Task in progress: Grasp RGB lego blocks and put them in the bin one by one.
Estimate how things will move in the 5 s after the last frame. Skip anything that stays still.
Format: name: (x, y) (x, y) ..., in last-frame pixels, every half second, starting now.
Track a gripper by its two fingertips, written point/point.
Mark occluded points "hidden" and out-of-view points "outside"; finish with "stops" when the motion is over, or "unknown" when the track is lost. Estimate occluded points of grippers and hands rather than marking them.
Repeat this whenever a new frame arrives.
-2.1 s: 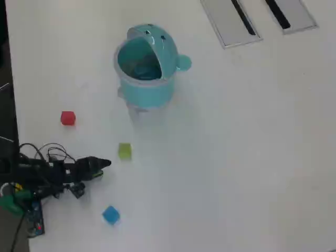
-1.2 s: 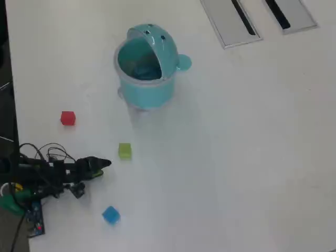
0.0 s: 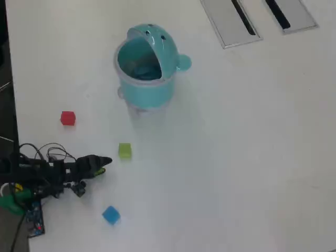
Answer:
gripper: (112, 160)/(106, 167) (113, 151)/(111, 159) (103, 133)/(108, 143) (84, 116)/(95, 125) (70, 109)/(83, 117) (70, 109)/(82, 115) (62, 108)/(74, 110) (58, 114)/(70, 115) (58, 116)/(69, 116) (61, 118)/(72, 118) (61, 118)/(72, 118)

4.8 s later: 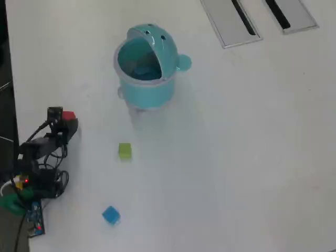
red block: (68, 118) (67, 115) (66, 113) (66, 108) (71, 96) (77, 83) (90, 67) (106, 55) (123, 48) (145, 67) hidden
gripper: (61, 118)/(72, 118) (62, 118)/(72, 117) (63, 115)/(71, 114) (61, 106)/(69, 106) (61, 92)/(70, 93) (69, 78)/(78, 81) (84, 59)/(92, 63) (102, 46)/(111, 51) (119, 36)/(127, 41) (134, 44)/(141, 50) (128, 44)/(138, 52)

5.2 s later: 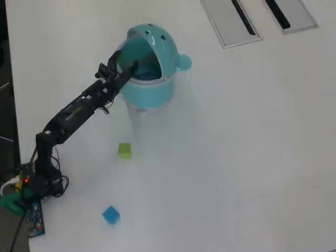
gripper: (123, 47)/(134, 55) (120, 67)/(130, 75) (120, 95)/(128, 105) (117, 117)/(123, 127) (114, 128)/(120, 139) (113, 138)/(118, 148) (118, 139)/(122, 150) (121, 139)/(126, 150) (123, 141)/(128, 151) (127, 142)/(130, 151) (130, 137)/(132, 144)

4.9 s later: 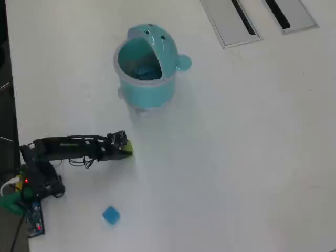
green block: (127, 148) (125, 130) (116, 103) (102, 71) (114, 58) (122, 55) (148, 72) (154, 77) stops
gripper: (129, 140)/(132, 147) (126, 120)/(130, 128) (115, 92)/(121, 99) (100, 61)/(108, 67) (111, 47)/(119, 52) (119, 44)/(127, 49) (116, 43)/(125, 47) (112, 52)/(121, 56) (104, 65)/(113, 69) (107, 86)/(113, 91) (127, 116)/(130, 128)

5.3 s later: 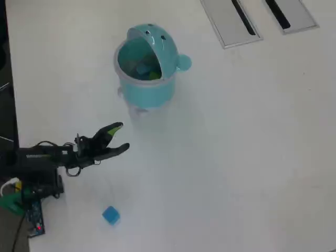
gripper: (126, 122)/(130, 137) (123, 128)/(126, 143) (126, 138)/(127, 153) (128, 157)/(127, 172) (128, 173)/(123, 188) (122, 192)/(116, 204) (119, 202)/(112, 212) (117, 206)/(109, 216) (116, 206)/(108, 216) (117, 207)/(110, 217) (121, 212)/(116, 219)

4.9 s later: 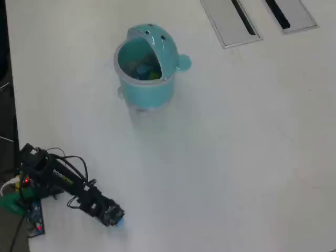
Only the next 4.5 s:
blue block: (114, 217) (124, 215) (139, 200) (134, 168) (127, 135) (124, 105) (121, 79) (121, 65) (124, 56) (137, 68)
gripper: (120, 211)/(114, 219) (129, 207)/(125, 215) (143, 192)/(141, 201) (136, 160)/(136, 169) (127, 130)/(130, 137) (121, 99)/(127, 105) (120, 70)/(127, 75) (119, 56)/(126, 61) (119, 43)/(126, 46) (122, 39)/(131, 43)

